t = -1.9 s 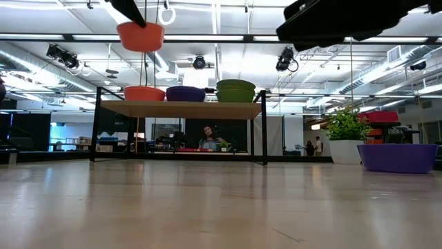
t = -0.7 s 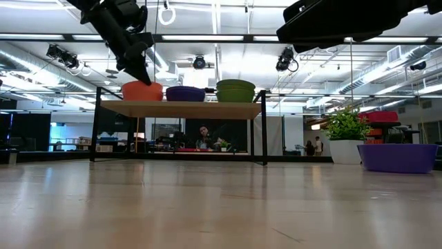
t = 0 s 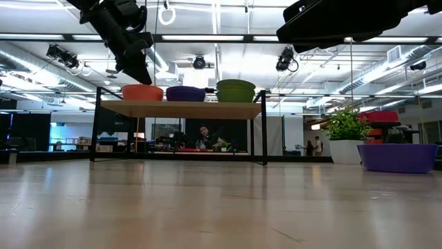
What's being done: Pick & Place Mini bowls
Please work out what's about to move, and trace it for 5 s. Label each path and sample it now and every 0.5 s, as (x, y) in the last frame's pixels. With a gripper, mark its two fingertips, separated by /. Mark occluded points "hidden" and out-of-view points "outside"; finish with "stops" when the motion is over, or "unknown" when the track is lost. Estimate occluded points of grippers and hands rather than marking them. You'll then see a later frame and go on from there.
purple mini bowl: (398, 158) (398, 158) (398, 158) (398, 158) (397, 158) (368, 146) (269, 95) (195, 43) (189, 55) (187, 77) (187, 79)
robot's left gripper: (148, 85)/(150, 84) (136, 61)/(139, 59) (131, 52)/(129, 48) (121, 60)/(121, 60) (127, 64)/(126, 63) (138, 78)/(133, 74) (144, 81)/(136, 74) (148, 86)/(143, 82) (152, 92)/(150, 88) stops
robot's right gripper: (293, 29)/(285, 33) (299, 56)/(291, 59) (276, 100)/(275, 102) (346, 106)/(343, 109) (384, 141)/(384, 139) (370, 151)/(370, 152) (269, 77)/(269, 78) (192, 24)/(192, 25) (186, 51)/(186, 51) (185, 73)/(185, 73) (185, 77)/(185, 77)

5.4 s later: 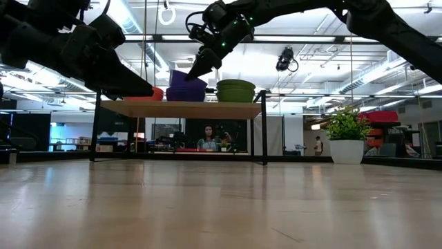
purple mini bowl: (188, 82) (189, 84) (189, 87) stops
robot's left gripper: (153, 93)/(151, 88) (153, 93)/(151, 88) (153, 93)/(151, 88) (153, 93)/(150, 88) (152, 94)/(150, 90) (149, 100)/(145, 94) (150, 98)/(147, 92) (154, 92)/(154, 86) (155, 90)/(157, 86) (157, 82)/(160, 78) (155, 81)/(159, 76)
robot's right gripper: (187, 79)/(187, 79) (189, 81)/(189, 81) (188, 81)/(188, 81) (184, 76)/(184, 76) (182, 78)/(182, 78) (205, 39)/(205, 39) (279, 4)/(279, 4) (325, 12)/(325, 13) (336, 34)/(336, 35) (347, 38)/(347, 38) (354, 44)/(354, 44)

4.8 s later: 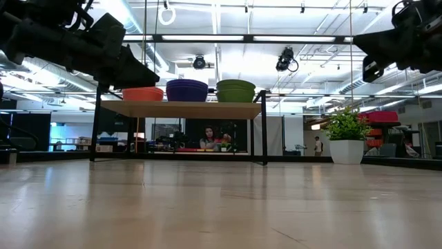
robot's left gripper: (155, 83)/(159, 78) (156, 79)/(160, 74) (157, 75)/(159, 73) (135, 59)/(135, 59) (121, 65)/(121, 65) (118, 68)/(118, 68) (119, 67)/(119, 67) (110, 58)/(109, 57) stops
robot's right gripper: (354, 39)/(353, 39) (354, 58)/(354, 58) stops

